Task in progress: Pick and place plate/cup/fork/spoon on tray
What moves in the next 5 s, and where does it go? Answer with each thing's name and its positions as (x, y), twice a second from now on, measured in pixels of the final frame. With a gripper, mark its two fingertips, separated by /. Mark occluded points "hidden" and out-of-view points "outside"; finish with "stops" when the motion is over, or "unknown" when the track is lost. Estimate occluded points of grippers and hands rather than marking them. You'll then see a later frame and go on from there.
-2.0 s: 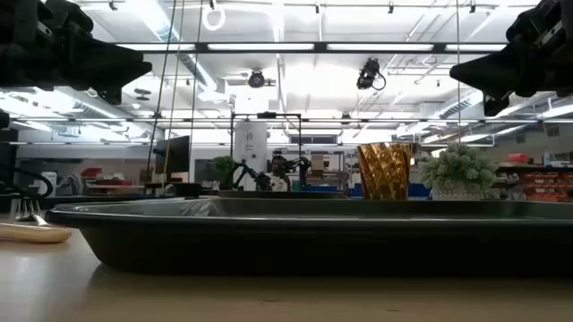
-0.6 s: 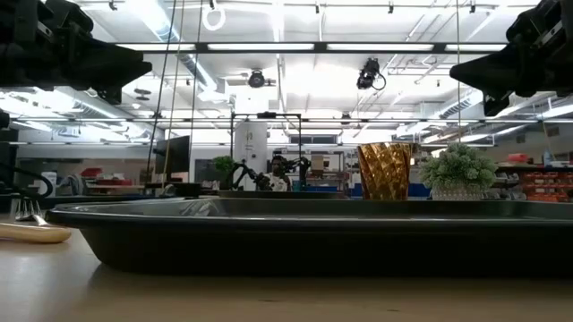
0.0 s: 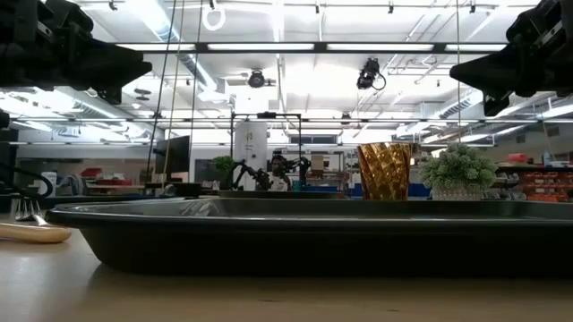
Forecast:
gold textured cup: (385, 175) (385, 175) (385, 175) (385, 175) (385, 175) (385, 175) (385, 175) (389, 163) (395, 141) (421, 139) (479, 164)
robot's right gripper: (449, 72)/(448, 74) (449, 55)/(448, 57) (441, 52)/(441, 52) (413, 97)/(413, 98) (397, 121)/(401, 126) (382, 138)/(388, 142) (384, 154)/(388, 157) (388, 161)/(390, 161) (390, 148)/(390, 148) (423, 116)/(423, 116) (478, 151)/(478, 151)

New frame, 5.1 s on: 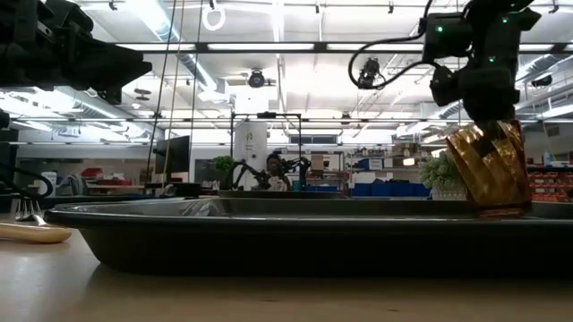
dark round plate: (281, 198) (281, 198) (281, 198) (281, 198) (281, 198) (281, 198) (281, 198) (307, 194) (311, 133) (386, 150) (461, 168)
robot's right gripper: (482, 154)/(482, 155) (471, 141)/(474, 145) (409, 103)/(412, 107) (345, 149)/(346, 149) (314, 180)/(311, 176) (308, 191)/(304, 184) (315, 198)/(311, 194) (330, 195)/(330, 195) (336, 129)/(336, 128) (467, 137)/(466, 137) outside

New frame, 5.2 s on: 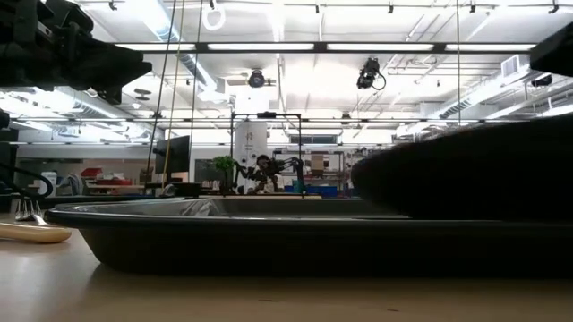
dark round plate: (491, 174) (490, 184) (489, 194) (488, 200) stops
metal fork: (20, 219) (20, 219) (20, 219) (20, 219) (20, 219) (20, 219) (20, 219) (20, 219) (20, 219) (19, 203) (69, 185)
robot's left gripper: (151, 68)/(143, 58) (151, 68)/(143, 58) (151, 68)/(143, 58) (151, 68)/(143, 58) (152, 62)/(145, 46) (136, 105)/(128, 88) (90, 137)/(74, 127) (55, 192)/(23, 197) (52, 218)/(17, 227) (22, 226)/(20, 226) (105, 145)/(103, 145)
robot's right gripper: outside outside (373, 90)/(363, 92) (337, 80)/(339, 73) (359, 53)/(360, 51) (377, 36)/(377, 36) (379, 39)/(380, 39) (381, 40)/(381, 40) (380, 39)/(380, 39) (379, 40)/(379, 39) (385, 35)/(385, 35)

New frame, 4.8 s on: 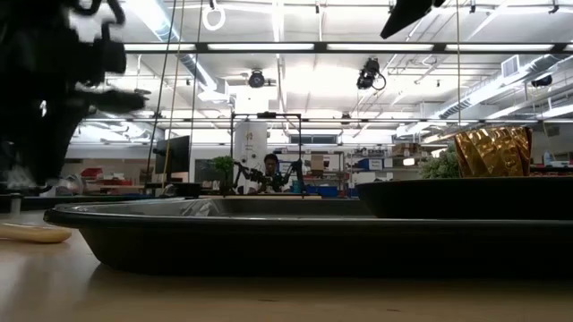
metal fork: (18, 180) (146, 193) (273, 207) (289, 219) stops
spoon with wooden handle: (16, 232) (16, 232) (16, 232) (16, 232) (16, 232) (16, 232) (16, 232) (17, 232) (21, 233) (11, 236) (58, 173)
robot's left gripper: (55, 186)/(52, 186) (210, 136)/(208, 137) (305, 191)/(302, 192) (298, 216)/(295, 217) (307, 210)/(285, 217) (191, 140)/(169, 141) outside outside outside outside outside

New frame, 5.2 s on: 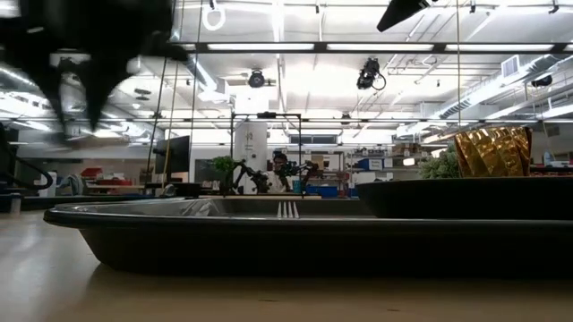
spoon with wooden handle: (82, 141) (165, 160) (215, 173) (247, 209) (255, 218) (255, 218) (254, 218) (249, 218) (243, 217) stops
robot's left gripper: (85, 148)/(72, 150) (238, 154)/(225, 160) (247, 190)/(233, 195) (251, 189)/(222, 200) (250, 184)/(214, 197) (311, 164)/(278, 178) (324, 168)/(309, 179) (309, 197)/(297, 208) (305, 200)/(292, 212) (295, 200)/(283, 211) (267, 154)/(254, 164)

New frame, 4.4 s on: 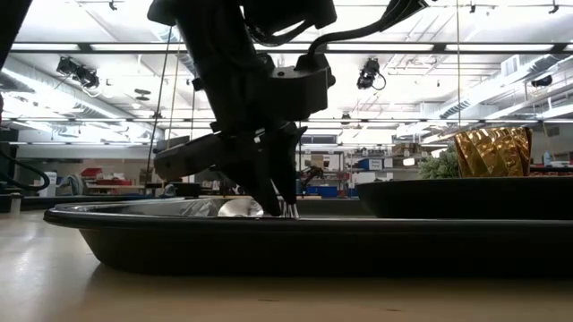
robot's left gripper: (293, 201)/(281, 212) (286, 170)/(273, 182) (183, 104)/(172, 107) (141, 99)/(136, 100) (137, 65)/(134, 58) (132, 57)/(129, 49) (136, 52)/(131, 42) (149, 59)/(147, 55) (158, 80)/(157, 79) (157, 83)/(157, 82) (154, 89)/(154, 89)
robot's right gripper: (379, 30)/(379, 30) (379, 30)/(379, 30) (395, 30)/(395, 30) outside (428, 19)/(428, 19) (443, 2)/(443, 2) outside outside (441, 27)/(441, 28) (440, 39)/(440, 39) (439, 55)/(439, 55)

